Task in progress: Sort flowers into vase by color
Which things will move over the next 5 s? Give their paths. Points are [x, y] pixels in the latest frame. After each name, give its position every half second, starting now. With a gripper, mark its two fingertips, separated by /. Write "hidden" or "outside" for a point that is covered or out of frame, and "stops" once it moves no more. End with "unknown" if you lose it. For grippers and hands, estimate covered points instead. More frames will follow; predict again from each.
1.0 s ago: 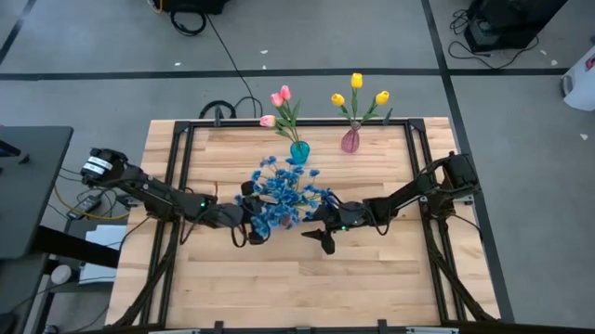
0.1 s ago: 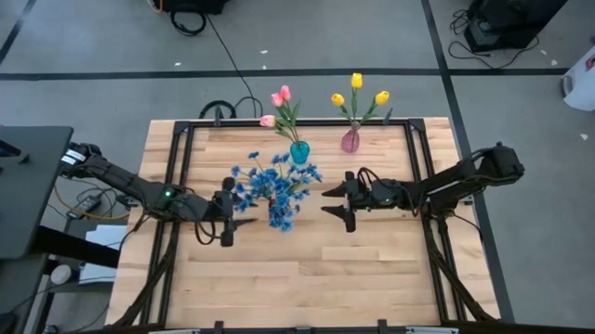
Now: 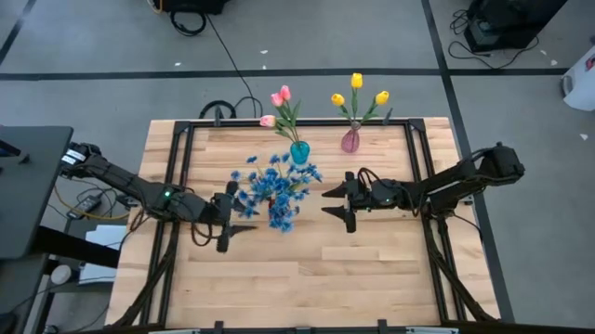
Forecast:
robot's left gripper: [260, 213]/[258, 226] [244, 229]/[238, 242] [262, 217]/[259, 229] [251, 208]/[248, 221] [247, 217]/[246, 220] [239, 213]/[239, 215] [223, 189]/[223, 190] [215, 176]/[215, 177] [214, 180]/[214, 180] [222, 185]/[222, 186] [228, 199]/[228, 200]
robot's right gripper: [321, 209]/[322, 195] [324, 206]/[324, 192] [324, 202]/[324, 188] [324, 201]/[325, 187] [324, 202]/[325, 187] [324, 202]/[325, 188] [334, 196]/[333, 180] [350, 184]/[350, 169] [371, 172]/[373, 157] [374, 175]/[377, 161] [375, 180]/[377, 166]

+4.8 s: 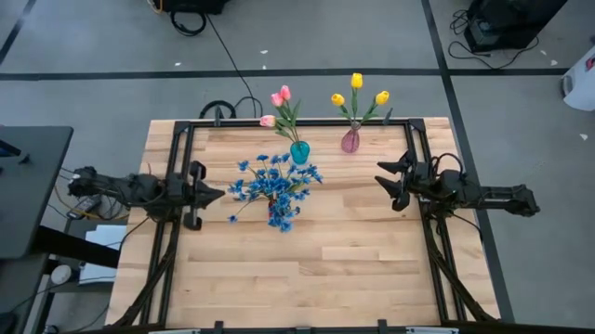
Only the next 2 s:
robot's left gripper: [225, 193]/[225, 194] [232, 205]/[232, 205] stops

